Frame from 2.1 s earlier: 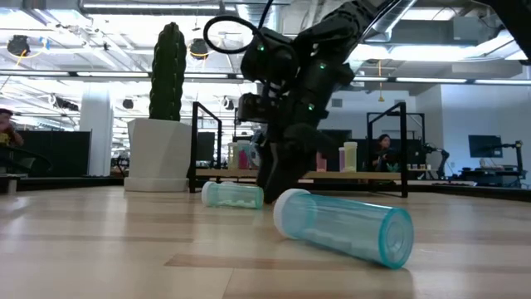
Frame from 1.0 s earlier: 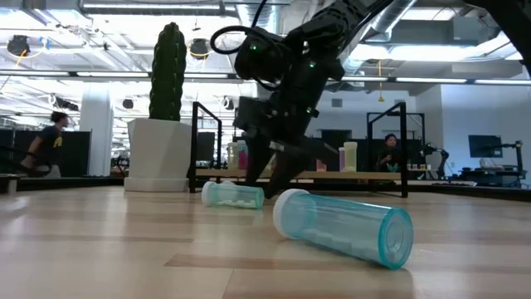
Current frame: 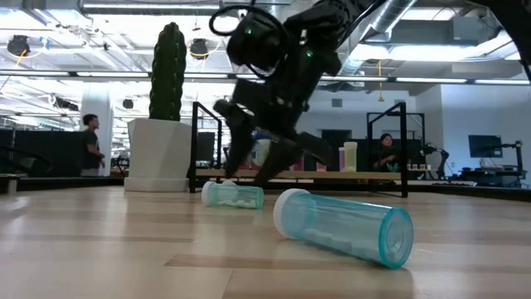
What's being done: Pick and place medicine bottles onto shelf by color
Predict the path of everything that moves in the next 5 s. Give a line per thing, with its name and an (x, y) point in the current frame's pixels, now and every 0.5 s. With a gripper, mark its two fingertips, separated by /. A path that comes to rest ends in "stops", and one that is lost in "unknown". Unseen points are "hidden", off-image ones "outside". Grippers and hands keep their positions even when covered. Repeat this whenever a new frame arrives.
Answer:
yellow pill bottle: (239, 190) (257, 191) (264, 192) (264, 191) (264, 191) (264, 191) (244, 190) (231, 189) stops
robot's right gripper: (251, 189)/(227, 174) (242, 201)/(220, 186) (229, 152)/(222, 147) (265, 144)/(273, 150) (269, 159)/(284, 167) (259, 160)/(274, 167) (262, 177)/(277, 183) (262, 204)/(277, 206) (265, 171)/(269, 172) (236, 145)/(236, 146) (222, 161)/(223, 162)

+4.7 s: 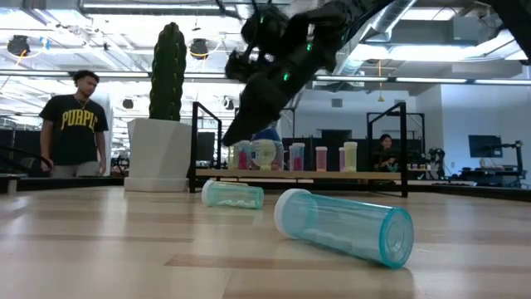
yellow pill bottle: (230, 189) (230, 189) (231, 189) (242, 164) (276, 62) hidden hidden hidden hidden hidden hidden
robot's right gripper: (226, 144)/(227, 146) (223, 174)/(225, 175) (226, 203)/(227, 201) (245, 195)/(246, 196) (263, 17)/(265, 29) outside outside outside outside outside outside

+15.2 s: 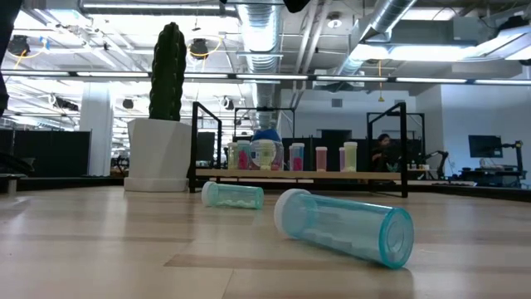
yellow pill bottle: hidden hidden hidden hidden hidden (326, 121) (319, 149) (317, 156) stops
robot's left gripper: outside outside outside (320, 7)/outside outside outside outside outside outside outside outside
robot's right gripper: outside outside outside outside (342, 60)/(339, 64) (328, 118)/(329, 119) (321, 146)/(324, 145) (317, 150)/(320, 149) (314, 153)/(318, 150) (310, 139)/(315, 137) (315, 100)/(319, 101)

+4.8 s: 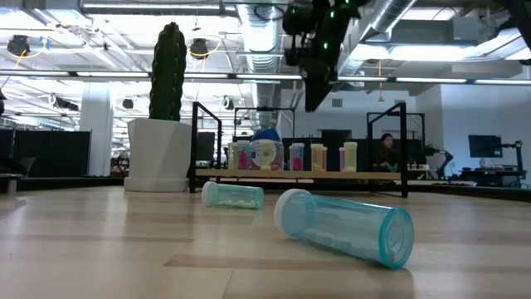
blue pill bottle: (344, 227) (344, 227) (344, 227) (344, 227) (344, 227) (346, 227) (357, 226) (371, 226) (378, 226) hidden hidden
robot's right gripper: (307, 113)/(312, 112) (344, 86)/(345, 90) (401, 30)/(403, 52) (408, 29)/(417, 71) (277, 69)/(322, 117) (295, 188)/(340, 200) (304, 216)/(346, 218) (322, 238)/(350, 236) (300, 204)/(323, 209) (254, 6)/(268, 24) outside

